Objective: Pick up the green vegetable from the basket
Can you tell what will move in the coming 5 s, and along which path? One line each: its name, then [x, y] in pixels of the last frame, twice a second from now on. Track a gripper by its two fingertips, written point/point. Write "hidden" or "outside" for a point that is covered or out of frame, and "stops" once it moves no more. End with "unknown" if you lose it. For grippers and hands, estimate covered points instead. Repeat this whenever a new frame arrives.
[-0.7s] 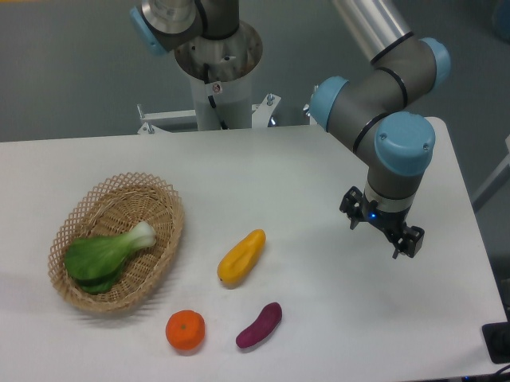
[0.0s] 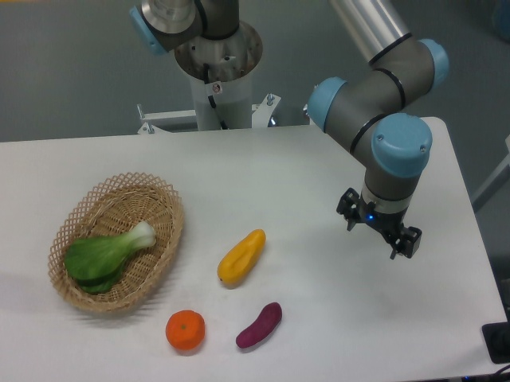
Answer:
green bok choy: [104, 257] [104, 257] [104, 257] [104, 257] [104, 257] [104, 257] [102, 255] [104, 257] [105, 253] [136, 255] [193, 257]
gripper: [393, 254]/[354, 228] [351, 268]/[309, 247] [271, 269]/[233, 243] [192, 270]/[158, 242] [155, 262]/[127, 232] [143, 264]/[115, 235] [135, 262]/[108, 234] [124, 259]/[113, 248] [114, 255]/[106, 247] [145, 256]/[135, 249] [213, 264]/[201, 258]

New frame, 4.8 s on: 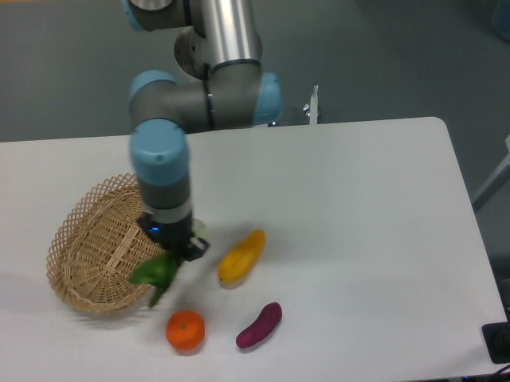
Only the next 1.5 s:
green bok choy: [167, 259] [225, 254] [282, 248] [339, 243]
gripper: [182, 261]/[171, 255] [254, 263]/[242, 257] [327, 242]/[315, 237] [359, 235]/[348, 230]

